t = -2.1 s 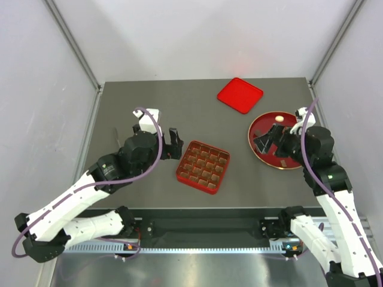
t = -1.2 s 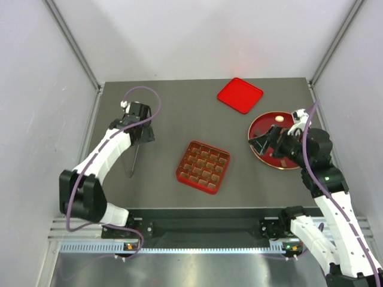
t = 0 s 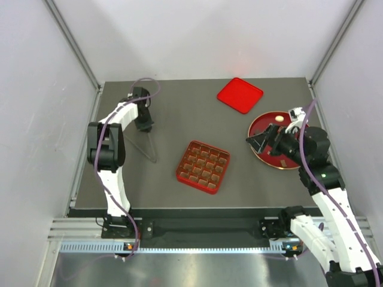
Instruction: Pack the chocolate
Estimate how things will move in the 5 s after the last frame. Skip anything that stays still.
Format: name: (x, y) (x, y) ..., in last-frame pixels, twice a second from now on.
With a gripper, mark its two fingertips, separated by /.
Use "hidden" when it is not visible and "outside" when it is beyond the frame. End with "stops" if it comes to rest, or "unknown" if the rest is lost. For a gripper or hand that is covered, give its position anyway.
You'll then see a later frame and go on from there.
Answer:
metal tongs: (141, 139) (157, 125) (166, 121) (167, 121) (167, 121) (167, 121) (166, 122) (167, 120) (170, 115) (176, 103) (222, 114)
robot's left gripper: (148, 132)/(148, 131) (167, 115)/(167, 114) (166, 114)/(176, 107) (151, 95)/(164, 87) (137, 110)/(151, 102) (118, 113)/(134, 103) (114, 104)/(130, 92) (114, 104)/(130, 92) (113, 109)/(130, 99) (120, 120)/(137, 112) (148, 130)/(163, 127)
robot's right gripper: (247, 138)/(262, 139) (232, 137)/(249, 138) (196, 117)/(215, 113) (172, 108)/(190, 104) (162, 124)/(178, 116) (164, 130)/(179, 121) (163, 133)/(178, 123) (165, 133)/(177, 126) (169, 128)/(177, 124) (176, 107)/(183, 103) (223, 118)/(231, 116)

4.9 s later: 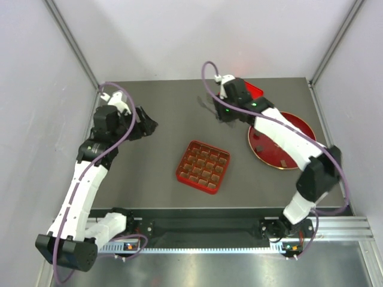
metal tongs: (217, 112) (262, 130) (286, 142) (296, 149) (296, 150) (295, 150) (294, 151) (294, 150) (285, 137) (220, 148) (211, 151)
white rectangular chocolate: hidden hidden hidden (292, 144) (292, 144) hidden hidden hidden (280, 123) (206, 135) (197, 140)
robot's left gripper: (142, 128)/(157, 124) (168, 143)/(183, 144) (161, 154)/(176, 155) (161, 153)/(176, 154) (160, 155)/(175, 157) (160, 155)/(175, 157) (159, 155)/(175, 157) (159, 154)/(175, 157) (159, 154)/(175, 157) (154, 151)/(170, 154) (153, 150)/(169, 153)
robot's right gripper: (217, 117)/(224, 115) (262, 136)/(270, 135) (288, 154)/(297, 155) (297, 157)/(305, 159) (293, 156)/(301, 158) (293, 153)/(302, 155) (292, 154)/(300, 155) (291, 155)/(296, 156) (284, 138)/(289, 139) (221, 154)/(225, 153) (212, 156)/(216, 155)

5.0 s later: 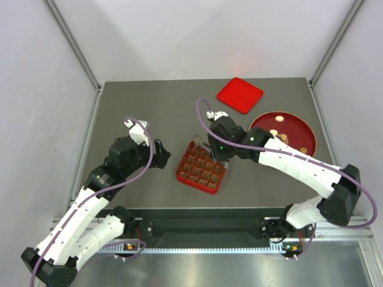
metal tongs: (211, 151) (208, 152) (210, 150) (249, 132) (276, 140) (280, 148) (280, 150) (276, 145) (250, 145) (224, 152) (222, 152)
white rectangular chocolate: (197, 140) (195, 140) (194, 147) stops
dark square chocolate: (278, 139) (278, 139) (278, 139) hidden hidden hidden hidden hidden (239, 130) (209, 143) (206, 149)
robot's right gripper: (212, 156)/(216, 155) (209, 157)/(213, 155) (210, 156)/(216, 154) (240, 133)/(246, 133) (278, 148)/(285, 149) (278, 156)/(286, 158) (276, 155)/(283, 156) (279, 153)/(284, 154) (246, 149)/(251, 149) (223, 163)/(228, 161) (220, 160)/(227, 158)

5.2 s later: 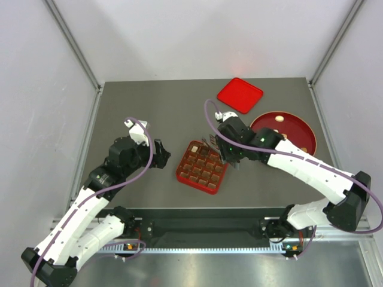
metal tongs: (221, 152) (256, 136) (265, 142) (264, 144) (264, 144) (256, 145) (237, 149) (228, 155) (227, 157) (227, 158) (236, 157)
dark square chocolate: hidden hidden (257, 133) (257, 133) (259, 132) (248, 133) (224, 136) (215, 143) (213, 148) (213, 153) (213, 156)
robot's right gripper: (222, 157)/(228, 155) (259, 140)/(266, 140) (264, 149)/(272, 148) (262, 151)/(269, 151) (263, 149)/(268, 149) (265, 144)/(270, 144) (238, 156)/(243, 154) (229, 162)/(233, 160) (229, 164)/(234, 162) (228, 165)/(234, 162) (230, 162)/(237, 159)

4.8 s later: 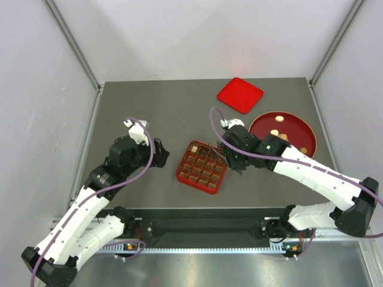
metal tongs: (227, 158) (246, 156) (264, 153) (267, 154) (267, 154) (259, 146) (238, 154) (237, 160) (245, 155) (265, 138) (276, 139)
dark chocolate piece: hidden hidden (259, 149) (259, 149) (260, 146) (249, 134) (224, 143) (223, 151) (222, 158) stops
robot's right gripper: (228, 164)/(235, 162) (241, 150)/(248, 149) (266, 156)/(274, 155) (266, 160)/(274, 159) (267, 160)/(273, 160) (258, 147)/(264, 147) (238, 162)/(243, 160) (238, 166)/(243, 165) (240, 166)/(247, 163) (266, 143)/(275, 142) (272, 149)/(282, 149)

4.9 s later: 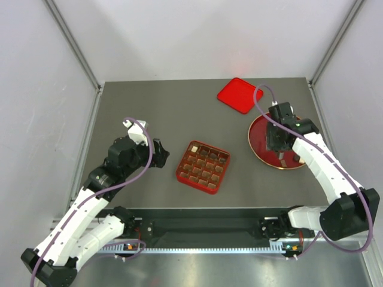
metal tongs: (276, 138) (276, 142) (274, 143) (262, 139) (222, 154) (207, 162) (207, 163) (211, 155) (259, 135) (282, 137) (283, 138)
white heart-shaped chocolate: hidden hidden (271, 131) (255, 124) (209, 140) (193, 150) (192, 155) stops
robot's right gripper: (272, 148)/(281, 148) (272, 149)/(281, 150) (272, 148)/(279, 149) (266, 143)/(272, 143) (218, 160)/(223, 158) (208, 168)/(213, 165) (207, 169)/(213, 166) (209, 160)/(216, 157) (261, 141)/(269, 141) (279, 149)/(287, 150) (281, 150)/(289, 152)

